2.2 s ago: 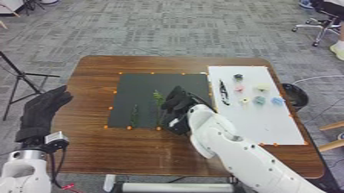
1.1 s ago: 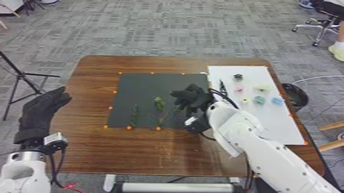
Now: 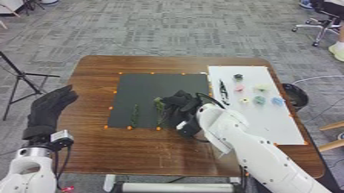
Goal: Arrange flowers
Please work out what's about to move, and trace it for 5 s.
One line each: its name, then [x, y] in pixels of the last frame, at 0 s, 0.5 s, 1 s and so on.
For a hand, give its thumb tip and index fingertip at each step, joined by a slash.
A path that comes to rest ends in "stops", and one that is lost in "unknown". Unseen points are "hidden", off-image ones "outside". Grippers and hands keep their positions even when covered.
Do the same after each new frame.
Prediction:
dark green forked stem: [224, 93] [224, 93] [224, 93] [224, 93] [224, 93] [223, 92] [217, 88] [192, 96] [187, 103] [188, 109] [188, 110]
right hand: [161, 100]/[175, 95] [157, 98]/[170, 93] [188, 84]/[200, 75] [209, 80]/[220, 69] [215, 89]/[222, 79] [219, 93]/[219, 85] [216, 91]/[218, 83] [192, 98]/[193, 91] [184, 103]/[188, 96] [181, 107]/[189, 97] [183, 92]/[197, 87]

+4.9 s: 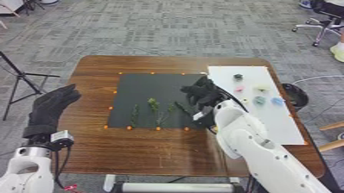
white flower: [245, 101] [245, 101] [245, 101] [245, 101] hidden hidden [245, 101] [245, 101] [245, 102] [239, 97] [190, 96]
left hand: [81, 95]/[75, 84] [81, 95]/[76, 84] [81, 95]/[77, 84] [82, 95]/[77, 84] [82, 95]/[77, 85] [82, 95]/[77, 85] [82, 95]/[78, 85] [83, 96]/[78, 86] [83, 97]/[78, 86] [81, 98]/[75, 87] [69, 105]/[61, 94]
right hand: [181, 90]/[195, 84] [191, 103]/[205, 97] [189, 111]/[204, 106] [190, 112]/[200, 107] [204, 94]/[208, 87] [211, 86]/[219, 76] [226, 87]/[234, 76] [238, 99]/[244, 89] [239, 106]/[243, 98] [235, 100]/[238, 94] [188, 98]/[189, 91]

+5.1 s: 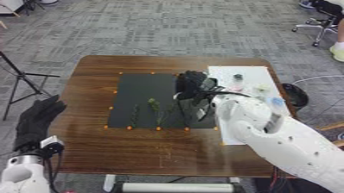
white flower: [178, 96] [139, 108] [119, 114] [122, 111] stops
left hand: [66, 106]/[58, 95] [67, 101]/[60, 91] [75, 93]/[69, 83] [81, 89]/[75, 79] [82, 89]/[76, 79] [82, 89]/[76, 79] [80, 91]/[74, 81] [79, 93]/[73, 82] [77, 94]/[71, 83] stops
right hand: [177, 98]/[177, 91] [137, 110]/[135, 103] [118, 115]/[114, 108] [121, 112]/[118, 105] [121, 114]/[119, 106] [128, 111]/[127, 102] [168, 91]/[169, 81] [208, 71]/[212, 60] [243, 65]/[248, 54] [252, 92]/[257, 83] [254, 104]/[257, 96]

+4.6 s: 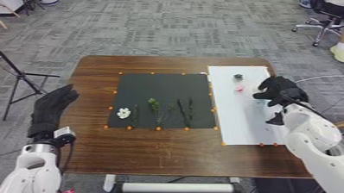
pale teal flower: [260, 100] [260, 101] [251, 94] [196, 88] [146, 89] [133, 98] stops
left hand: [78, 95]/[73, 84] [80, 95]/[74, 85] [76, 96]/[70, 86] [76, 96]/[70, 85] [78, 94]/[69, 82] [82, 93]/[69, 77] [84, 91]/[73, 75] [86, 91]/[75, 75] [86, 92]/[75, 77] [85, 93]/[74, 78] [83, 96]/[71, 81]
right hand: [253, 96]/[259, 88] [255, 106]/[256, 98] [247, 95]/[247, 90] [193, 88]/[192, 83] [146, 89]/[143, 83] [132, 97]/[129, 91] [134, 99]/[131, 94] [133, 98]/[131, 91] [127, 93]/[126, 82] [146, 73]/[146, 55] [234, 53]/[241, 30]

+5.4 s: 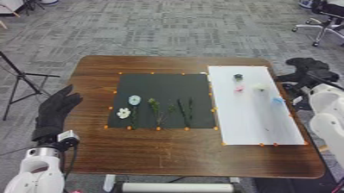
blue flower: [277, 101] [278, 101] [278, 100] [251, 70] [184, 63] [148, 86] [152, 96] [152, 102] [149, 97] [151, 95] [153, 100]
left hand: [82, 99]/[72, 85] [83, 100]/[73, 86] [84, 100]/[74, 87] [83, 101]/[73, 89] [84, 101]/[75, 88] [85, 100]/[77, 88] [87, 99]/[79, 86] [88, 98]/[80, 86] stops
right hand: [274, 79]/[286, 62] [275, 88]/[283, 76] [275, 97]/[280, 90] [247, 72]/[250, 66] [182, 64]/[182, 57] [148, 88]/[146, 81] [150, 98]/[149, 91] [151, 103]/[150, 96] [147, 97]/[147, 91] [149, 95]/[149, 90] [152, 101]/[151, 94]

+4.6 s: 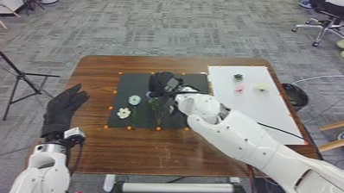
blue flower: [152, 95] [153, 101] [154, 99] [160, 99] [161, 99] [161, 99] [160, 98] [157, 97] stops
right hand: [149, 95]/[150, 90] [152, 102]/[151, 95] [149, 101]/[150, 92] [146, 96]/[146, 88] [150, 98]/[154, 89] [155, 100]/[161, 91] [155, 100]/[162, 91] [151, 99]/[157, 90] [174, 72]/[175, 60] [216, 78]/[216, 66] [233, 87]/[233, 77]

